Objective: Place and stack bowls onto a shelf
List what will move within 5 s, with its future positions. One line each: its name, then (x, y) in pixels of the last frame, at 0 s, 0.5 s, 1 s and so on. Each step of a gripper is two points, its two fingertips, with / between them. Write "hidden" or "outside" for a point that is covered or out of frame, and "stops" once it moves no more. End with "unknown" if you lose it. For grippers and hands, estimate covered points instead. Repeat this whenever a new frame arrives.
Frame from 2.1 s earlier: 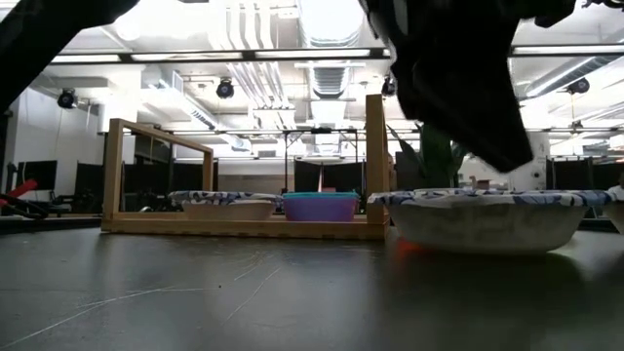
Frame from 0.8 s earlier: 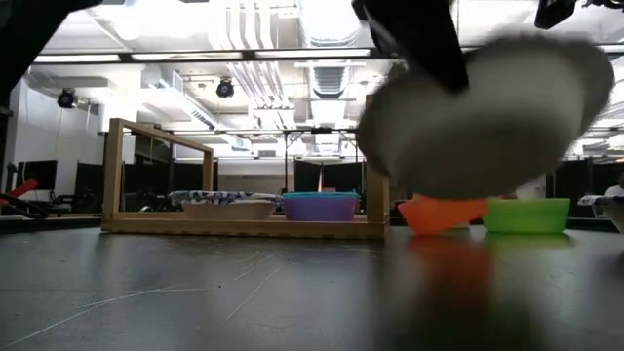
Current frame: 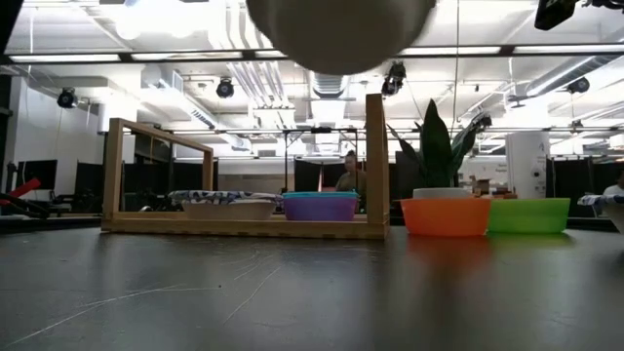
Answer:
blue-patterned paper bowl: (340, 18) (281, 70) (236, 164) (230, 182) (229, 194) stops
orange plastic bowl: (446, 216) (446, 216) (446, 216) (446, 216) (446, 216) (446, 216) (446, 216) (446, 216) (446, 216) (446, 216) (459, 176)
left gripper: outside (271, 60)/(274, 56) (236, 160)/(239, 156) (231, 187)/(234, 182) (243, 176)/(247, 171) (276, 123)/(281, 116) (300, 84)/(306, 73) (306, 78)/(313, 65) (310, 75)/(317, 62) (315, 73)/(322, 59) (359, 65)/(365, 51)
right gripper: outside outside outside outside outside (507, 0)/(512, 0) (485, 23)/(490, 26) (468, 74)/(474, 83) (464, 135)/(470, 149) (460, 196)/(466, 214) (481, 144)/(491, 155)

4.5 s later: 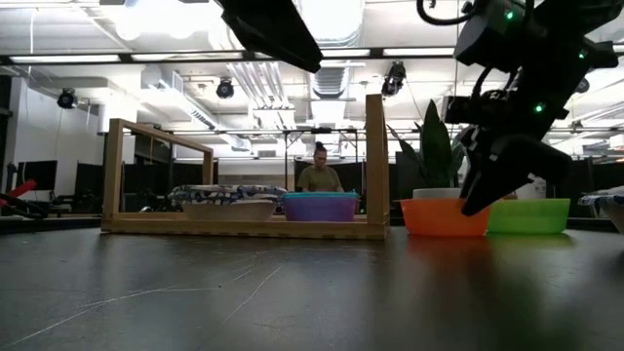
orange plastic bowl: (446, 216) (459, 176) (472, 135) (486, 95) (475, 101) (439, 86) (358, 35) (313, 108) (316, 159) (319, 180) (320, 182)
left gripper: (315, 73)/(322, 59) (359, 65)/(365, 51) (403, 58)/(409, 43) (447, 50)/(452, 35) (449, 57)/(454, 42) (431, 47)/(437, 34) (343, 0)/(347, 0) (318, 96)/(321, 91) (324, 150)/(328, 146) (326, 162)/(331, 158) (327, 148)/(331, 142)
right gripper: (460, 196)/(466, 214) (481, 144)/(491, 155) (501, 91)/(517, 96) (522, 39)/(542, 37) (522, 47)/(538, 49) (472, 18)/(505, 29) (468, 0)/(478, 8) outside outside outside outside

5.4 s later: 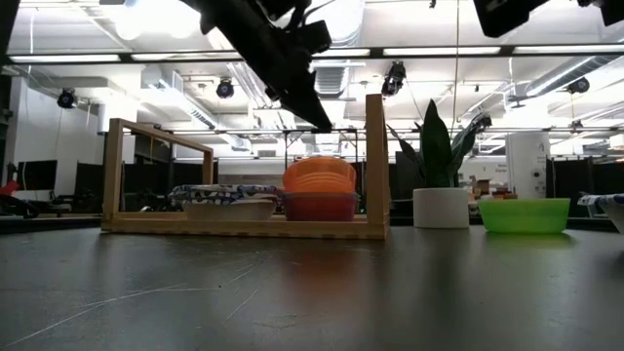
orange plastic bowl: (320, 182) (320, 182) (320, 182) (320, 196) (320, 202) stops
left gripper: (327, 133)/(331, 127) (321, 151)/(326, 146) (335, 134)/(339, 129) (323, 153)/(327, 148) (326, 139)/(331, 133) (329, 109)/(334, 101) (327, 94)/(332, 84) stops
right gripper: outside outside outside outside (466, 43)/(490, 6) (471, 102)/(490, 90) (475, 159)/(490, 171) (474, 155)/(487, 165) (473, 154)/(487, 163) (479, 158)/(492, 167) (531, 167)/(544, 173)

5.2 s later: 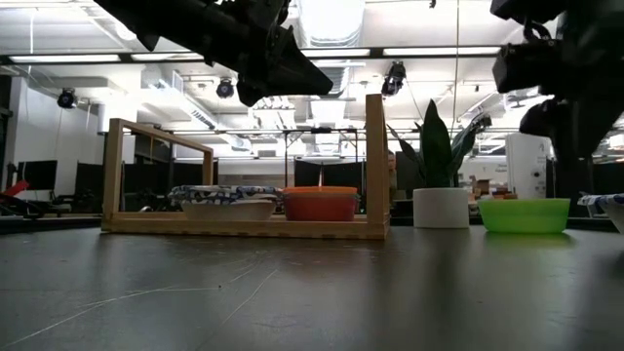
blue-patterned paper bowl: (612, 211) (610, 213) (605, 216) (598, 216) (574, 212) (490, 196) (452, 197) (432, 197) (413, 195) (372, 178) (263, 86)
left gripper: (327, 94)/(332, 84) (327, 92)/(333, 82) (328, 90)/(334, 80) (329, 86)/(335, 75) (330, 71)/(335, 59) (330, 67)/(337, 46) (337, 111)/(352, 84) (347, 138)/(361, 120) (359, 159)/(367, 152) (350, 123)/(358, 118) (270, 53)/(276, 48)
right gripper: (564, 172)/(577, 175) (586, 196)/(599, 201) (577, 203)/(587, 209) (571, 202)/(579, 208) (542, 193)/(550, 198) (448, 164)/(455, 168) (423, 166)/(429, 171) (413, 165)/(420, 171) (404, 160)/(409, 167) (403, 90)/(408, 93) (427, 0)/(432, 2)

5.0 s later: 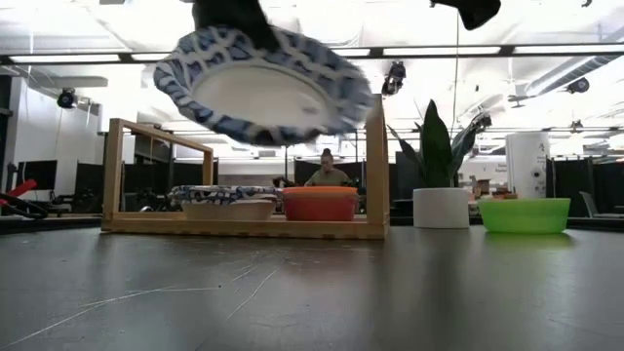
blue-patterned paper bowl: (263, 86) (244, 121) (232, 146) (230, 157) (228, 169) (225, 183) (224, 185) (225, 188) stops
left gripper: (270, 53)/(276, 48) (236, 93)/(241, 89) (216, 120)/(221, 118) (218, 129)/(223, 128) (220, 127)/(228, 126) (222, 106)/(236, 106) (232, 141)/(239, 140) (234, 163)/(239, 163) (233, 178)/(238, 178) (233, 181)/(238, 181) (256, 117)/(262, 114)
right gripper: (427, 0)/(432, 2) (428, 0)/(434, 1) (429, 0)/(434, 1) (429, 1)/(433, 5) (429, 3)/(433, 8) (429, 5)/(433, 10) (429, 5)/(433, 11) (428, 4)/(432, 11) (426, 4)/(430, 11) (424, 1)/(428, 8) (445, 21)/(437, 48)

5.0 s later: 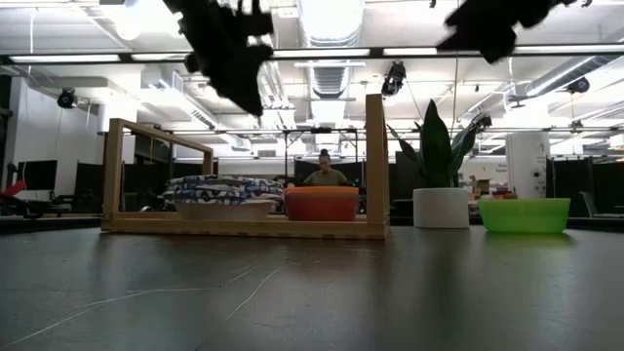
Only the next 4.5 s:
green plastic bowl: (525, 215) (525, 215) (525, 215) (522, 214) (505, 164) (458, 63) (392, 32) (331, 93) (318, 158) (323, 175)
left gripper: (256, 117)/(262, 114) (263, 89)/(270, 85) (264, 84)/(271, 79) (264, 84)/(271, 79) (249, 87)/(256, 82) (227, 75)/(233, 70) (212, 53)/(217, 47) (197, 46)/(202, 41) (190, 45)/(195, 40) (191, 45)/(196, 40)
right gripper: (445, 21)/(437, 48) (480, 143)/(494, 147) (487, 198)/(494, 202) (491, 213)/(496, 216) (482, 152)/(487, 156) (442, 46)/(447, 49) (377, 24)/(382, 25) (317, 84)/(321, 88) (302, 151)/(307, 155) (309, 138)/(317, 143)

